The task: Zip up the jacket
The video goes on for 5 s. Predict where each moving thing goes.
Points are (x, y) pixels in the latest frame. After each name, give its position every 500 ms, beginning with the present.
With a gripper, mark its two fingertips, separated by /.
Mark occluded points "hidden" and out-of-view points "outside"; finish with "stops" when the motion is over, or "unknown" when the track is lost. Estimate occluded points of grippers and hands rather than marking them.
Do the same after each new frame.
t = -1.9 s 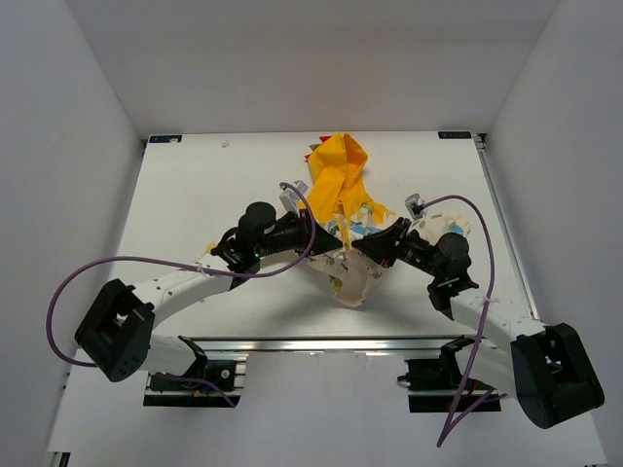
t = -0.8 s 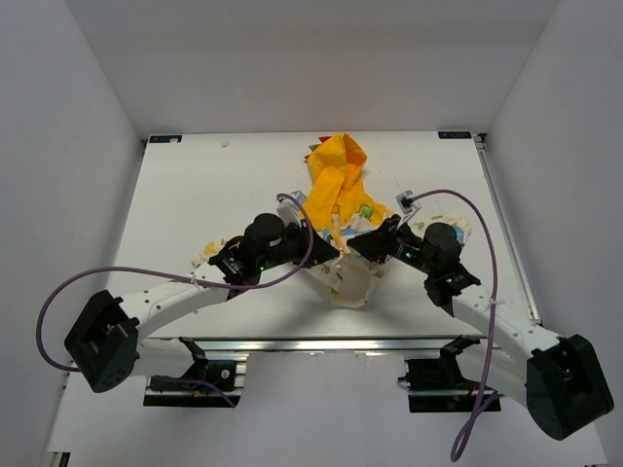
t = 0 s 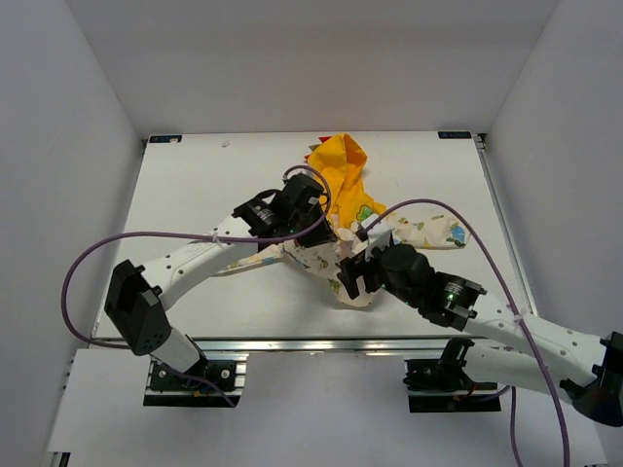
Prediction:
robot's left gripper: (333, 238)/(334, 238) (326, 247)/(328, 246) (325, 248)/(327, 247) (326, 248)/(327, 248) (322, 253)/(323, 253) (320, 257)/(321, 256) (322, 252)/(323, 252) (323, 250)/(324, 249) (320, 255)/(321, 255) (319, 259)/(320, 258) (319, 265)/(320, 265)
robot's right gripper: (338, 273)/(364, 254) (344, 262)/(367, 245) (333, 266)/(351, 250) (333, 258)/(340, 253) (335, 263)/(335, 263) (330, 272)/(336, 265) (328, 267)/(337, 258) (329, 260)/(333, 256) (332, 264)/(332, 264) (333, 255)/(333, 255) (327, 263)/(327, 263)

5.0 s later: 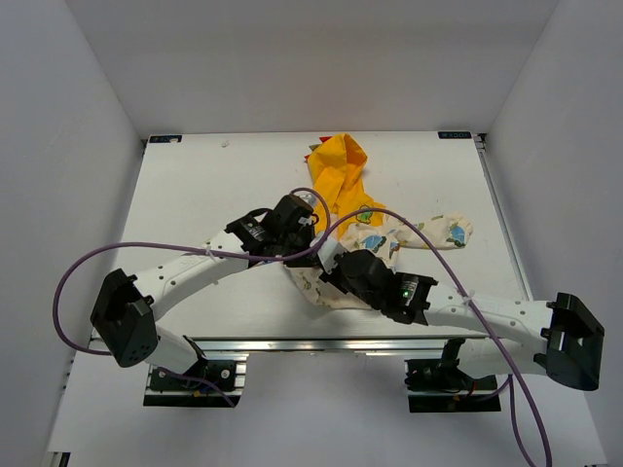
robot's right gripper: (327, 263)/(327, 263) (324, 268)/(325, 267) (328, 263)/(328, 263) (338, 250)/(338, 250) (328, 264)/(328, 264) (326, 280)/(333, 270) (328, 280)/(336, 270) (329, 273)/(330, 272) (332, 269)/(332, 269) (337, 257)/(337, 257) (328, 273)/(335, 264)

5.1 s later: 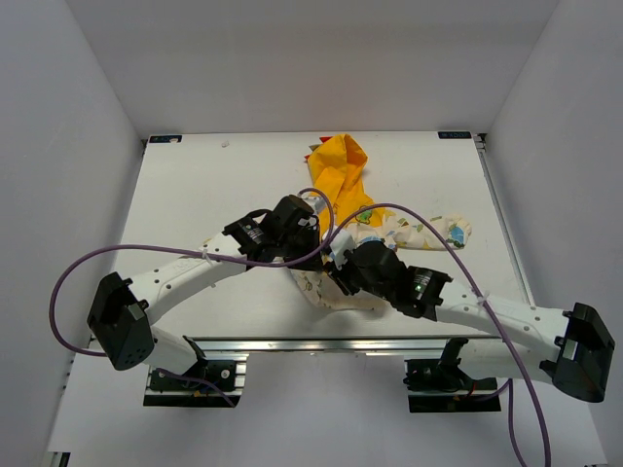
yellow hooded patterned jacket: (341, 234) (341, 234) (340, 234) (337, 234) (337, 249) stops
robot's right gripper: (328, 274)/(335, 264) (324, 278)/(331, 267) (318, 297)/(319, 294) (341, 256)/(356, 246) (337, 261)/(350, 250) (336, 262)/(354, 246) (342, 254)/(363, 238) (325, 266)/(343, 252) (325, 267)/(339, 257) (325, 269)/(337, 261) (326, 267)/(332, 263)

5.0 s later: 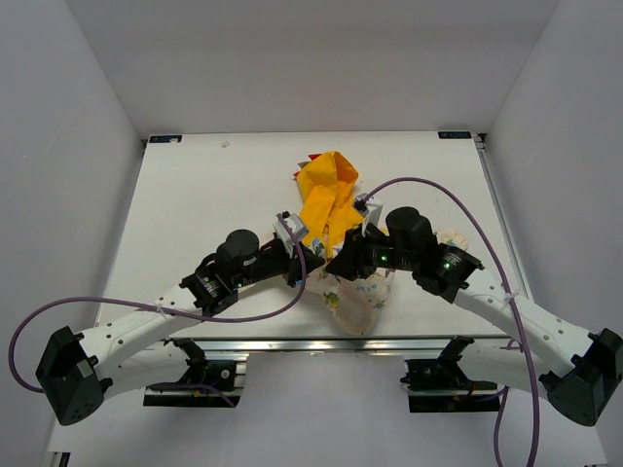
robot's left gripper: (324, 258)/(325, 259) (324, 258)/(324, 259) (323, 257)/(323, 258) (323, 263)/(323, 263) (324, 262)/(325, 263) (323, 272)/(324, 272) (316, 280)/(316, 281) (300, 321)/(300, 321) (304, 318)/(304, 318) (284, 318)/(311, 322) (255, 290)/(287, 284)
robot's right gripper: (326, 267)/(332, 263) (329, 263)/(330, 263) (333, 260)/(333, 260) (336, 263)/(336, 263) (335, 256)/(335, 256) (333, 259)/(333, 259) (331, 256)/(331, 256) (337, 236)/(337, 236) (327, 209)/(327, 209) (332, 195)/(355, 181) (353, 281)/(377, 272)

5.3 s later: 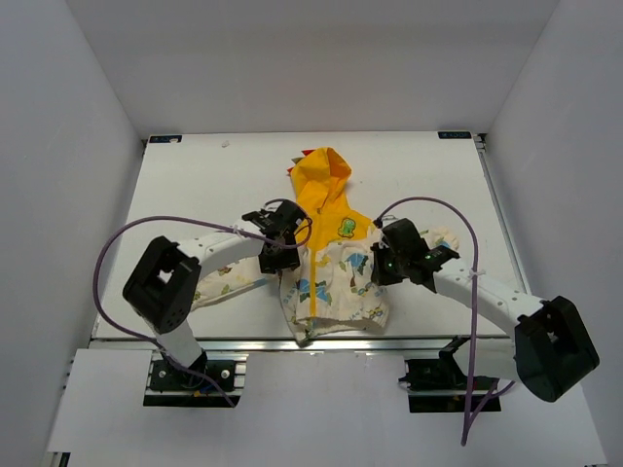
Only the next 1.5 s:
yellow hooded patterned jacket: (326, 253) (325, 246) (324, 238) (323, 235)
robot's left gripper: (274, 271)/(291, 268) (274, 264)/(274, 264) (258, 246)/(280, 242) (222, 225)/(254, 213)
robot's right gripper: (373, 278)/(373, 278) (399, 267)/(399, 267) (383, 242)/(410, 240) (396, 224)/(425, 222)

